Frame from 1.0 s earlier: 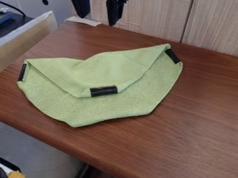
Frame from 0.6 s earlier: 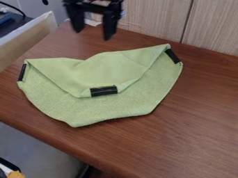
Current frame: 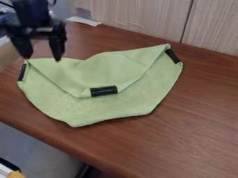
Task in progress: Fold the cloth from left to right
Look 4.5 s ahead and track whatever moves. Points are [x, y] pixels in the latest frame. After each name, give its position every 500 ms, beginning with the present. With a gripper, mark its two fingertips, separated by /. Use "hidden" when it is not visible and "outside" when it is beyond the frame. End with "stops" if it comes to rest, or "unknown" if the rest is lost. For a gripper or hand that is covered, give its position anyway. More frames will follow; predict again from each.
green cloth with black tape: [103, 85] [103, 85] [103, 85] [105, 85] [109, 84] [114, 84] [119, 83] [124, 82] stops
black robot gripper: [27, 59]/[58, 61] [18, 84]/[46, 84] [20, 92]/[40, 92] [29, 83]/[41, 83] [45, 67]/[54, 68] [62, 56]/[69, 57] [87, 60]/[98, 63] [111, 65]/[127, 69] [112, 60]/[134, 66] [108, 54]/[135, 62]

